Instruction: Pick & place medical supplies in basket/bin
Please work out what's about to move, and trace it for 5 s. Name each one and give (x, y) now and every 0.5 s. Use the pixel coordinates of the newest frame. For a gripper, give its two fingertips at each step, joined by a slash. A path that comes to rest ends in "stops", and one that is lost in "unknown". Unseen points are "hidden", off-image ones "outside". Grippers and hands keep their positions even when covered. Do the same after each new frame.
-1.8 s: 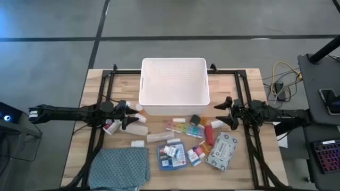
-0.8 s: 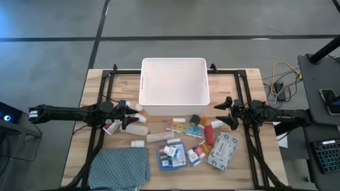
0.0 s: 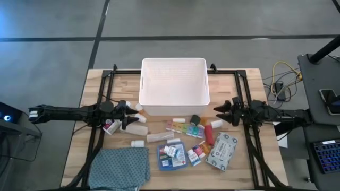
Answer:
small white pill bottle: (217, 124) (217, 124) (217, 124) (217, 124) (217, 124) (217, 124) hidden hidden hidden hidden (199, 85)
robot's right gripper: (216, 114)/(214, 110) (218, 110)/(214, 110) (228, 111)/(220, 112) (221, 126)/(224, 120) (221, 125)/(222, 115) (219, 127)/(220, 117) (217, 128)/(218, 118) (217, 128)/(219, 118) (217, 129)/(218, 124) (208, 131)/(209, 126) (194, 87)/(198, 84)

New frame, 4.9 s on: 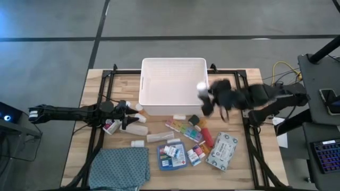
small white pill bottle: (202, 90) (192, 75) hidden hidden (195, 84) stops
robot's left gripper: (138, 113)/(140, 119) (138, 113)/(140, 119) (138, 113)/(140, 119) (138, 114)/(140, 117) (140, 109)/(141, 110) (116, 104)/(123, 107) (119, 106)/(126, 109) (124, 106)/(130, 110) (125, 106)/(131, 110) (128, 110)/(132, 113) (123, 101)/(128, 103)
robot's right gripper: (198, 93)/(202, 89) (189, 84)/(193, 81) (181, 71)/(187, 61) (178, 67)/(185, 56) (178, 64)/(185, 55) (179, 63)/(186, 53) (180, 61)/(188, 52) stops

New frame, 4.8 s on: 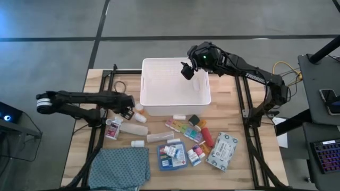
small white pill bottle: hidden hidden (155, 73) (172, 72) (173, 97) (177, 103) (178, 104) stops
robot's left gripper: (121, 109)/(125, 112) (130, 74)/(134, 77) (159, 72)/(161, 77) (171, 69)/(174, 75) (153, 75)/(156, 83) (126, 91)/(130, 97) (139, 104)/(140, 112) (139, 101)/(142, 108) (140, 102)/(142, 110) (140, 104)/(143, 112) (142, 105)/(143, 109)
robot's right gripper: (182, 62)/(190, 53) (182, 61)/(190, 52) (186, 68)/(193, 59) (198, 72)/(207, 63) (198, 71)/(207, 62) (191, 68)/(198, 59) stops

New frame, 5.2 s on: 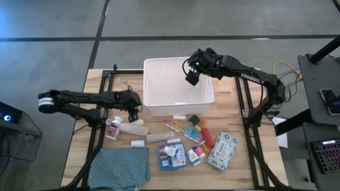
orange pill bottle with white cap: hidden (130, 81) (154, 82) (161, 98) (168, 90) stops
small white pill bottle: (138, 121) (138, 121) (138, 121) (138, 121) (138, 121) (138, 121) (138, 121) hidden (141, 94) (150, 92) (166, 88)
robot's left gripper: (136, 105)/(138, 110) (131, 78)/(135, 82) (157, 81)/(161, 87) (131, 71)/(137, 81) (130, 103)/(132, 113) (138, 114)/(140, 122) (138, 116)/(140, 124) (142, 118)/(143, 122) (139, 106)/(141, 111) (157, 81)/(160, 86) (166, 83)/(168, 88)
robot's right gripper: (190, 70)/(197, 60) (191, 68)/(198, 58) (191, 67)/(198, 58) (191, 69)/(198, 59) (192, 71)/(198, 61) (192, 72)/(198, 61) (192, 71)/(198, 61) (192, 71)/(198, 60) (192, 70)/(197, 59) (190, 67)/(196, 57) (196, 65)/(204, 55)

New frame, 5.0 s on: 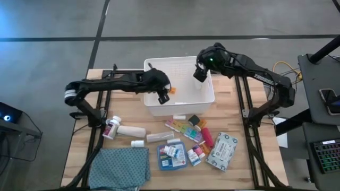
small white pill bottle: (166, 88) hidden (156, 93) (154, 93) (154, 93) (154, 93) (154, 93) (156, 94) stops
large white bottle with magenta label: (112, 128) (112, 128) (112, 128) (112, 128) (112, 128) (112, 128) (112, 128) (115, 126) (119, 115) (132, 94) (152, 70)
robot's left gripper: (166, 83)/(168, 88) (159, 82)/(163, 90) (129, 91)/(137, 95) (113, 111)/(122, 115) (111, 118)/(120, 121) (113, 117)/(122, 120) (114, 119)/(122, 123) (119, 118)/(126, 121) (123, 105)/(130, 109) (132, 76)/(141, 79) (153, 53)/(161, 59)
robot's right gripper: (196, 65)/(204, 55) (200, 70)/(208, 60) (194, 67)/(201, 57) (192, 66)/(199, 57) (193, 73)/(199, 64) (190, 72)/(197, 63) stops

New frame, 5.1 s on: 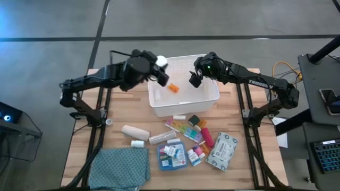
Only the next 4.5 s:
large white bottle with magenta label: (156, 66) (167, 83) (172, 95) stops
robot's left gripper: (159, 57)/(167, 63) (167, 72)/(173, 79) (164, 74)/(171, 81) (134, 94)/(140, 99) (122, 111)/(123, 111) (118, 120)/(118, 120) (109, 122)/(109, 122) (115, 123)/(115, 123) (114, 124)/(114, 124) (108, 123)/(108, 123)

